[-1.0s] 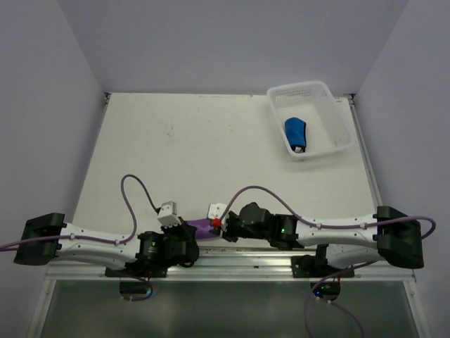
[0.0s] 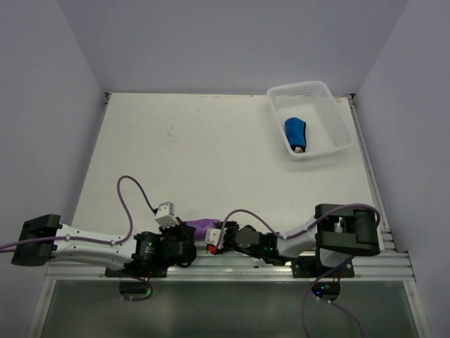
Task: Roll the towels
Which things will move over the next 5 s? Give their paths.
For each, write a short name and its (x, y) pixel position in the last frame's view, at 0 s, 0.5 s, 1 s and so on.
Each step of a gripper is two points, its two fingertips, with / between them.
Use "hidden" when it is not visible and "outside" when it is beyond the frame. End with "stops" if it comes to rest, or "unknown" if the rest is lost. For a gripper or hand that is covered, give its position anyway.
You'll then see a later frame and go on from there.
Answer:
robot's right gripper: (209, 236)/(211, 223) (209, 236)/(212, 223) (208, 227)/(209, 224) (209, 230)/(209, 229) (209, 236)/(209, 236) (207, 238)/(209, 236) (213, 219)/(216, 214) (208, 239)/(212, 229) (206, 243)/(210, 229) stops

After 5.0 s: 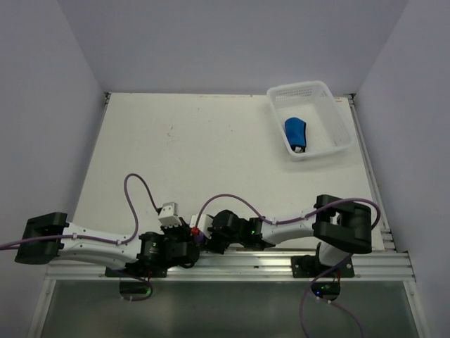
purple towel: (202, 234) (201, 233) (200, 232) (206, 221) (215, 192) (241, 148) (283, 134) (305, 131) (306, 136) stops
robot's left gripper: (192, 227)/(193, 227) (189, 227)/(191, 227) (187, 225)/(192, 224) (186, 217)/(191, 216) (176, 205)/(184, 203) (164, 193)/(181, 191) (158, 184)/(181, 184) (160, 184)/(184, 185) (162, 185)/(185, 186) (165, 185)/(188, 187) (167, 186)/(191, 188)
robot's right gripper: (207, 245)/(209, 231) (202, 243)/(204, 235) (203, 239)/(205, 233) (212, 233)/(214, 228) (224, 206)/(227, 203) (255, 139)/(259, 137) (303, 124)/(309, 124) (308, 139)/(314, 140) (305, 145)/(310, 146) (301, 141)/(317, 144) (305, 123)/(328, 129)

